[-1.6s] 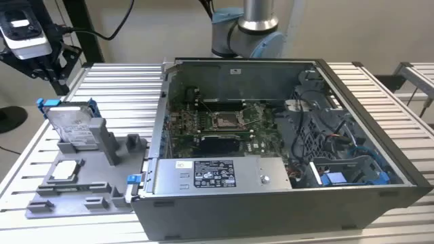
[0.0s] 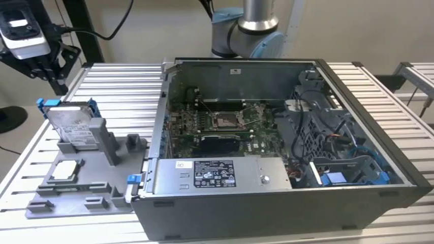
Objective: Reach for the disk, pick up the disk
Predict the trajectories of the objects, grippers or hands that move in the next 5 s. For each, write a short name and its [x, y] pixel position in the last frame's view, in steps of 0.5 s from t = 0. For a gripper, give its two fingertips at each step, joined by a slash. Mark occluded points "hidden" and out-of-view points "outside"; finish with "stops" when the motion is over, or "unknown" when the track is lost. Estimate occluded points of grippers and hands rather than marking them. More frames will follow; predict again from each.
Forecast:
black two-finger gripper: [59, 94]/[66, 93] [58, 94]/[65, 92] [56, 93]/[63, 92] [53, 93]/[60, 92] [51, 93]/[57, 91] [48, 92]/[55, 91] [47, 91]/[53, 90] stops

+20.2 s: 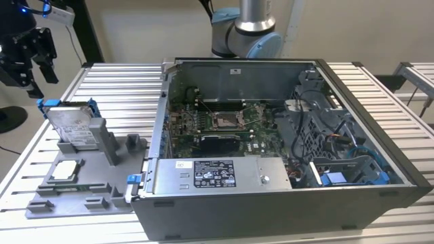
black two-finger gripper: [37, 97]/[53, 82] [39, 100]/[54, 84] [41, 102]/[54, 87] [42, 105]/[55, 89] [43, 108]/[55, 92] [45, 110]/[56, 94] [46, 112]/[57, 96] [48, 115]/[59, 100] [50, 117]/[61, 103] [51, 120]/[62, 105] [52, 122]/[64, 107]

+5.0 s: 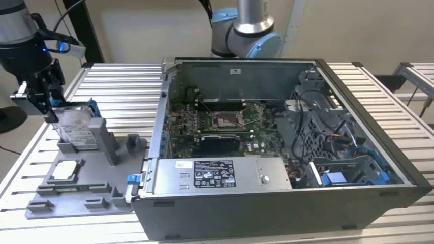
black two-finger gripper: [52, 122]/[64, 107] [54, 124]/[65, 110] [55, 127]/[67, 112] [57, 129]/[68, 114] [58, 128]/[67, 115] stops

